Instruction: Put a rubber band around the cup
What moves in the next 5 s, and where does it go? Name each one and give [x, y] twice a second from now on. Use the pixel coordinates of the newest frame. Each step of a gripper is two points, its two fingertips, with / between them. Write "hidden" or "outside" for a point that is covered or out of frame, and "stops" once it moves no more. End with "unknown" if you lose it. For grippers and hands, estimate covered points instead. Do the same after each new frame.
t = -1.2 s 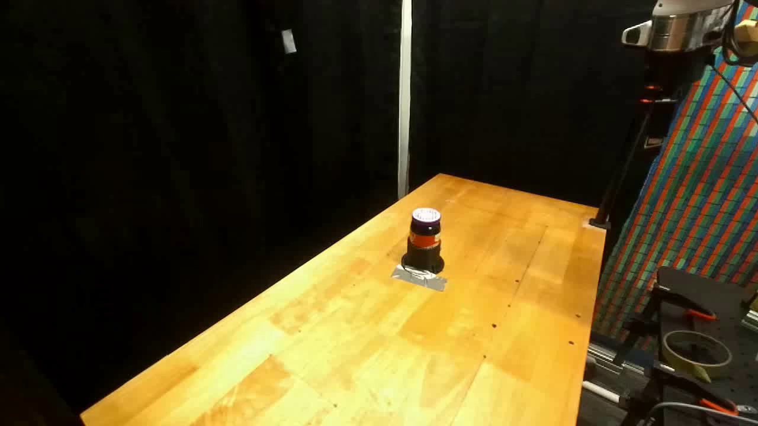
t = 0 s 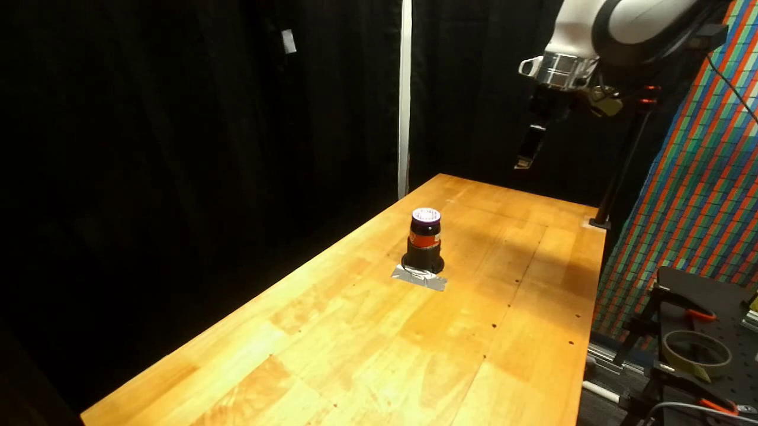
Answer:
thin rubber band: [522, 164] [484, 179] [446, 194] [411, 207] [412, 211] [413, 215] [416, 218] [425, 219] [435, 226] stops
gripper: [528, 163]/[521, 175] [459, 187]/[450, 196] [430, 199]/[420, 208] [417, 207]/[407, 217] [418, 213]/[408, 225] [415, 212]/[406, 225] [419, 214]/[412, 229] [433, 216]/[428, 233] [450, 221]/[447, 238] [451, 228]/[449, 238] [456, 234]/[455, 238]

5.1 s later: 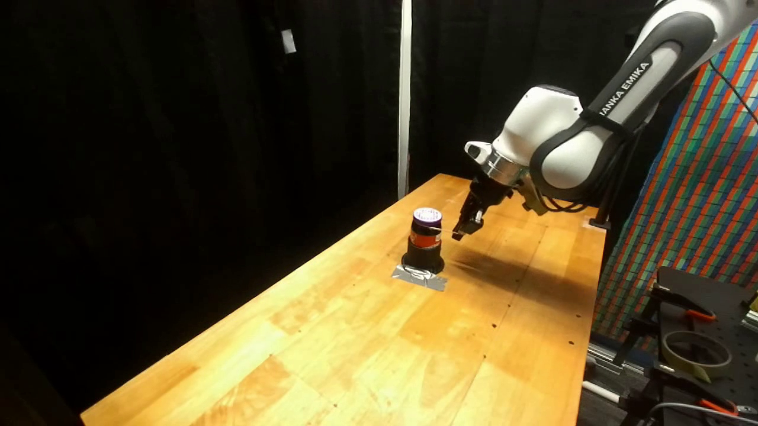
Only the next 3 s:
gripper: [456, 234]/[455, 239] [456, 233]/[457, 238] [470, 225]/[470, 231] [456, 210]/[457, 215] [454, 209]/[454, 214] [466, 191]/[466, 196] [492, 163]/[494, 173]

